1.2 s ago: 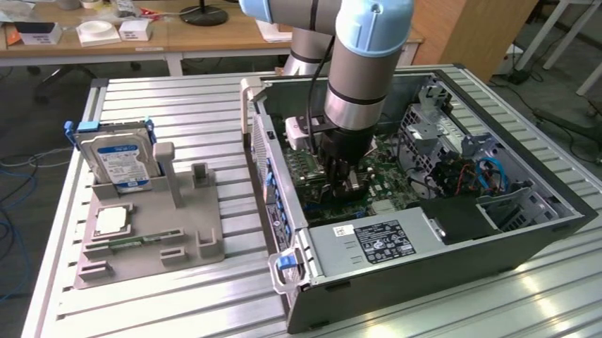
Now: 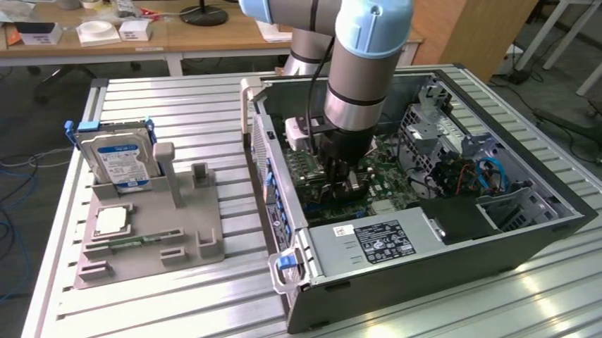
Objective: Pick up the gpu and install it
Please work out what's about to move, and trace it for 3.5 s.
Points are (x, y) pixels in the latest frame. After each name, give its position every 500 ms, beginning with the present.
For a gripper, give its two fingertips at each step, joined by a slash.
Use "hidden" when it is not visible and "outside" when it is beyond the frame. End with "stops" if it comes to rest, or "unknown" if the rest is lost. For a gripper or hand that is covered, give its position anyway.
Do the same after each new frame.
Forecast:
gripper: (330, 194)/(333, 202) (330, 190)/(335, 200) (331, 186)/(336, 197) (332, 183)/(337, 193) (333, 180)/(338, 190) (333, 178)/(338, 188) (335, 181)/(337, 185) (336, 183)/(336, 183)

